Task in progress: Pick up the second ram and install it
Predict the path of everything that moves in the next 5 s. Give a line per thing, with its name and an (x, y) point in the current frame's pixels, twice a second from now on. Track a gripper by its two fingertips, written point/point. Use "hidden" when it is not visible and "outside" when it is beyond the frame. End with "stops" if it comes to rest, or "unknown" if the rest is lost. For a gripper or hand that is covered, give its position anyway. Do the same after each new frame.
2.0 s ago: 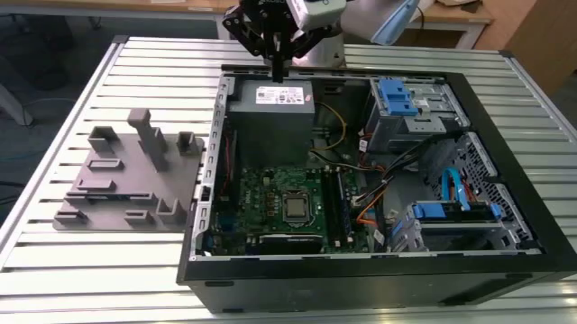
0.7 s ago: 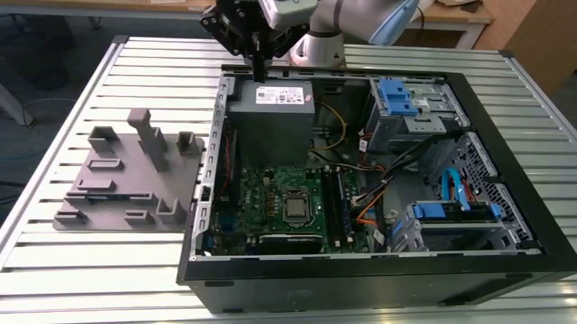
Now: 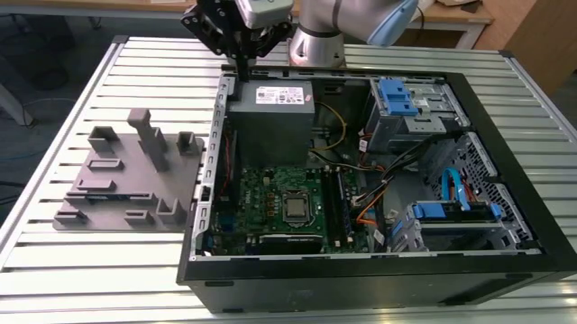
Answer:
gripper: (245, 80)/(245, 80) (234, 79)/(234, 79) (224, 80)/(224, 80) (217, 81)/(217, 81) (210, 83)/(210, 83) (201, 85)/(201, 85) (195, 88)/(195, 88) (188, 91)/(188, 91) (178, 94)/(178, 94) (166, 98)/(166, 98) (156, 99)/(156, 99)

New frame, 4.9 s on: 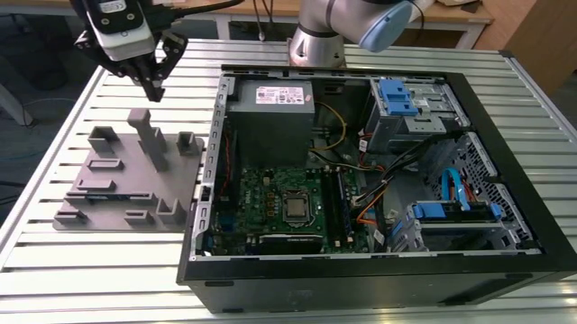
gripper: (158, 99)/(158, 99) (148, 100)/(148, 100) (140, 101)/(140, 101) (133, 102)/(133, 102) (127, 105)/(127, 105) (121, 107)/(121, 107) (116, 110)/(116, 110) (111, 113)/(111, 113) (107, 115)/(107, 115) (102, 118)/(102, 118) (98, 120)/(98, 120)

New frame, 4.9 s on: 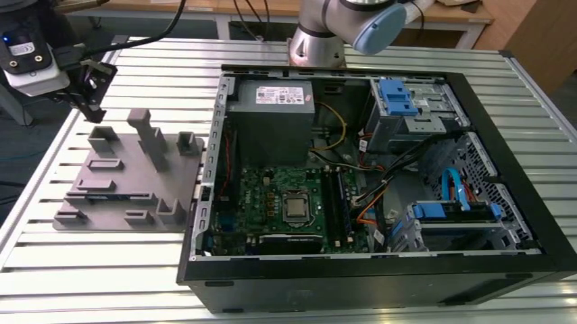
gripper: (99, 120)/(99, 120) (96, 123)/(96, 123) (93, 125)/(93, 125) (91, 127)/(91, 127) (89, 130)/(89, 130) (87, 133)/(87, 133) (84, 137)/(84, 137) (86, 143)/(86, 143) (89, 146)/(89, 146) (89, 152)/(89, 152) (88, 159)/(88, 159)

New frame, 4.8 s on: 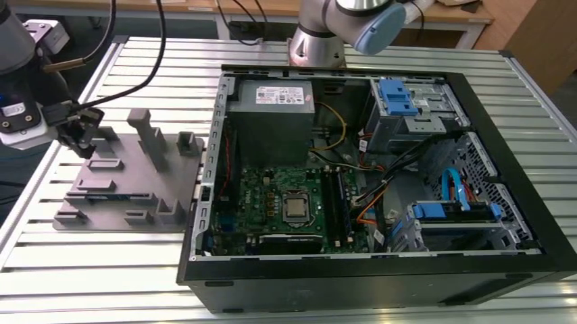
gripper: (89, 155)/(89, 155) (86, 165)/(86, 165) (83, 175)/(83, 175) (81, 185)/(81, 185) (80, 192)/(80, 192) (80, 194)/(80, 194) (84, 196)/(84, 196) (96, 198)/(96, 198) (105, 195)/(105, 195) stops

